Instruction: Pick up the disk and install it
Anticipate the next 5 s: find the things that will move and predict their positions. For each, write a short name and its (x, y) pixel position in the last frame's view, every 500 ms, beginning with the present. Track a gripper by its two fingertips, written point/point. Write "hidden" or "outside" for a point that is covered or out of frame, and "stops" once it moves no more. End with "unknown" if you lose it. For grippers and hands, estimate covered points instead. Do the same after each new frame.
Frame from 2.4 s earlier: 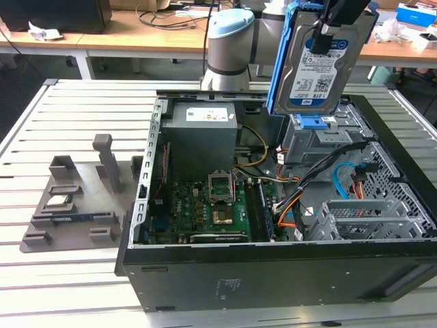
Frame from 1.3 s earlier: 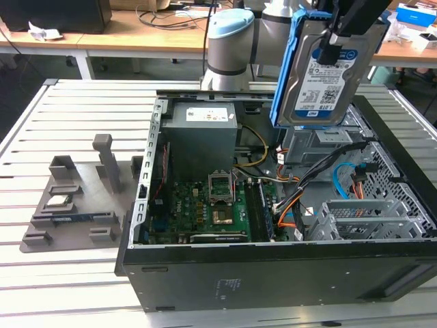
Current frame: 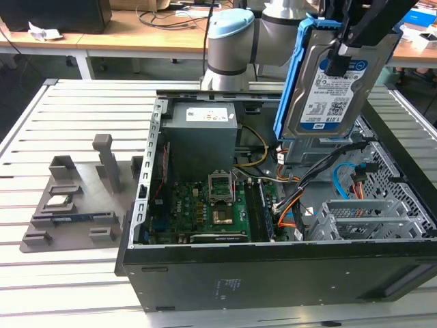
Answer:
hard disk in blue caddy: (335, 79) (342, 90) (348, 98) (354, 107) (357, 113) (361, 120) (365, 128) (369, 135) (374, 141) (379, 146) (391, 147)
black two-finger gripper: (335, 75)/(331, 68) (343, 87)/(339, 79) (349, 96)/(345, 87) (356, 105)/(352, 96) (360, 114)/(356, 104) (365, 122)/(360, 112) (370, 132)/(365, 122) (373, 139)/(368, 128) (376, 145)/(371, 134) (381, 149)/(376, 138) (393, 150)/(388, 139)

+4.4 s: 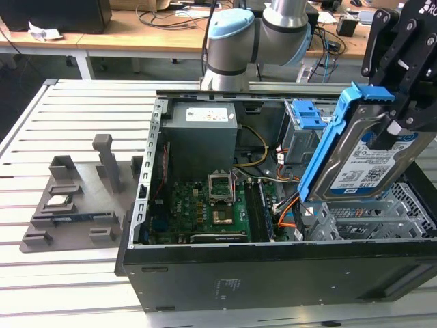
hard disk in blue caddy: (377, 146) (388, 147) (399, 148) (406, 149) (410, 150) (413, 152) (413, 155) (412, 159) stops
black two-finger gripper: (379, 149)/(374, 138) (391, 150)/(386, 139) (402, 151)/(396, 140) (410, 152)/(404, 141) (414, 153)/(408, 142) (416, 155)/(410, 144) (417, 159)/(411, 148) (415, 163)/(409, 152) stops

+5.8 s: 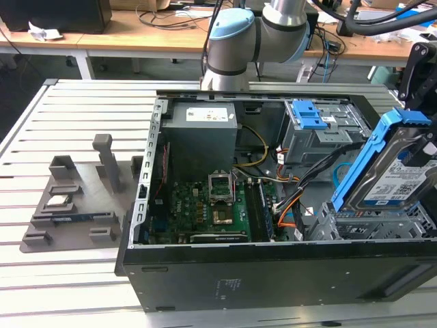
hard disk in blue caddy: (411, 162) (409, 165) (406, 169) (403, 173) (399, 177) (395, 181) (391, 186) (388, 190) (384, 194) (372, 207) (356, 222)
black two-finger gripper: (413, 166)/(407, 155) (411, 169)/(405, 159) (408, 173)/(402, 162) (405, 176)/(399, 165) (401, 180)/(396, 169) (398, 184)/(393, 173) (394, 188)/(389, 177) (390, 192)/(385, 181) (387, 196)/(382, 185) (386, 200)/(377, 182) (386, 200)/(373, 175)

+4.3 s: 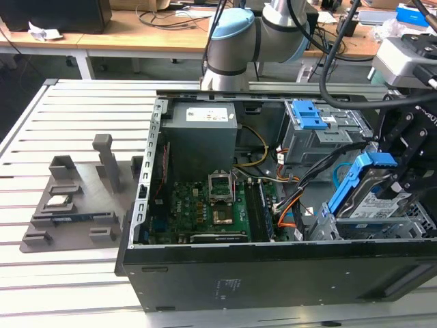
hard disk in blue caddy: (382, 196) (356, 222) stops
black two-finger gripper: (384, 198)/(380, 188) (388, 202)/(372, 174) (383, 198)/(374, 178) (381, 194)/(375, 183) (380, 191)/(377, 188) (380, 191)/(377, 188) (381, 190)/(378, 187) (384, 188)/(381, 184) (387, 184)/(384, 181) (387, 180)/(384, 177) (386, 177)/(384, 174)

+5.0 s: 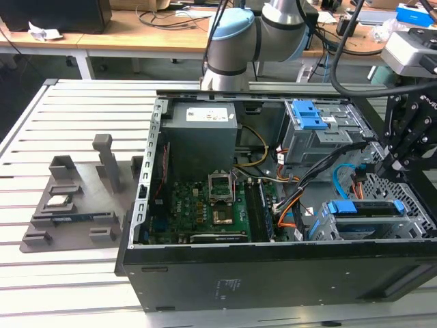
black two-finger gripper: (386, 177)/(384, 174) (384, 173)/(381, 170) (381, 168)/(379, 165) (379, 164)/(376, 159) (380, 164)/(374, 156) (381, 166)/(372, 154) (381, 168)/(371, 154) (379, 170)/(371, 158) (377, 171)/(371, 162) (375, 173)/(371, 167) (373, 174)/(371, 170)

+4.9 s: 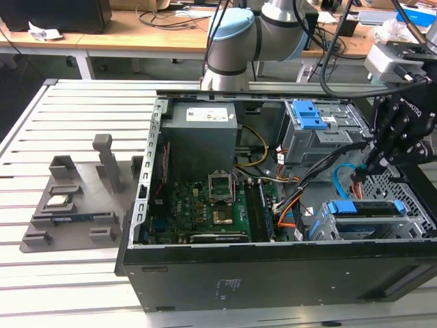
black power connector with colored wires: (371, 171) (371, 171) (372, 172) (375, 176) (378, 182) (379, 185) (380, 187) (381, 190) (382, 192) (382, 195) (382, 197)
black two-finger gripper: (374, 174)/(371, 170) (373, 174)/(371, 170) (374, 175)/(372, 172) (377, 179)/(374, 176) (381, 186)/(378, 182) (382, 188)/(379, 184) (382, 191)/(380, 186) (383, 193)/(380, 189) (383, 195)/(381, 191) (384, 197)/(381, 193) (384, 199)/(381, 195)

